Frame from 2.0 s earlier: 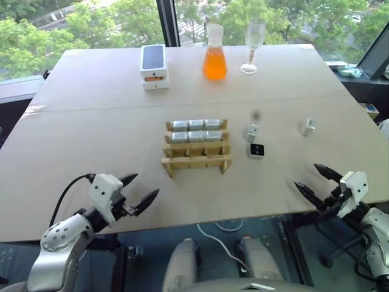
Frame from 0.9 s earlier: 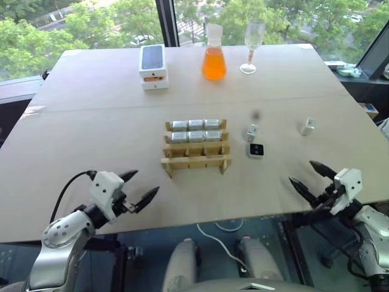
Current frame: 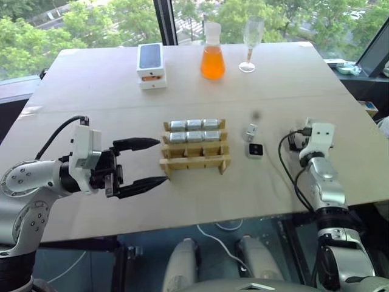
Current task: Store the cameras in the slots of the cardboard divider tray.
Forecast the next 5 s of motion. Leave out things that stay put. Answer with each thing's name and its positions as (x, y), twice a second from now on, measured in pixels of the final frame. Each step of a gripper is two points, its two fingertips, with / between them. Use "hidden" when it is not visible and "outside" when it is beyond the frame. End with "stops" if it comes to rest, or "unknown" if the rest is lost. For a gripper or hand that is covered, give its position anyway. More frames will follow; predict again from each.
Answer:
small silver camera: (308, 126) (307, 125) (230, 132) (176, 143) (166, 148) (171, 148) (171, 150) (172, 153) (173, 153) stops
left gripper: (160, 142)/(168, 178) (156, 146)/(163, 180) (134, 156)/(148, 184) (118, 168)/(135, 193) (117, 171)/(137, 196) (117, 171)/(137, 195) (118, 170)/(138, 195) (117, 170)/(137, 195) (117, 170)/(136, 195) (128, 165)/(145, 192) (147, 154)/(160, 181)
right gripper: (291, 130)/(319, 130) (301, 127)/(315, 127) (228, 138)/(236, 128) (177, 150)/(181, 135) (167, 155)/(170, 141) (172, 155)/(175, 141) (174, 156)/(177, 142) (172, 162)/(175, 142) (172, 169)/(173, 139) (218, 133)/(224, 104) (246, 153)/(266, 137)

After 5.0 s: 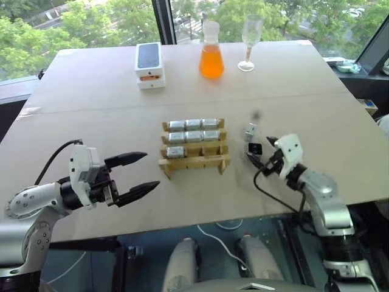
small silver camera with black face: (255, 150) (255, 150) (246, 149) (236, 147) (215, 146) (201, 150) (195, 148) (189, 137) (194, 140) (193, 147) (193, 148)
left gripper: (147, 154)/(160, 181) (146, 152)/(158, 180) (156, 145)/(166, 174) (169, 137)/(177, 166) (191, 125)/(193, 155) (200, 138)/(202, 157) (196, 140)/(197, 150) (189, 128)/(193, 140) (195, 131)/(199, 143) (194, 137)/(199, 150) (196, 140)/(201, 153)
right gripper: (246, 153)/(266, 137) (239, 157)/(265, 150) (233, 156)/(251, 145) (227, 155)/(237, 139) (211, 153)/(210, 134) (199, 155)/(194, 141) (202, 159)/(202, 142) (217, 165)/(228, 138) (235, 176)/(250, 153) (243, 172)/(259, 151) (243, 185)/(255, 157)

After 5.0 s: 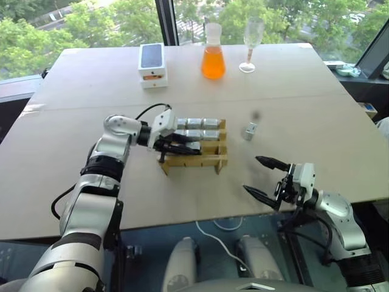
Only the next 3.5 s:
small silver camera: (250, 131) (247, 131) (251, 131) (250, 130) (244, 132) (229, 139) (213, 146) (207, 148)
left gripper: (196, 140)/(201, 153) (190, 132)/(190, 159) (167, 132)/(176, 160) (167, 132)/(181, 158) (166, 135)/(178, 162) (159, 146)/(169, 173) (152, 156)/(159, 184) (150, 160)/(155, 189)
right gripper: (243, 185)/(255, 157) (242, 156)/(263, 137) (238, 133)/(262, 127) (240, 132)/(260, 129) (237, 135)/(250, 131) (223, 143)/(232, 135) (209, 152)/(213, 139) (204, 155)/(205, 141)

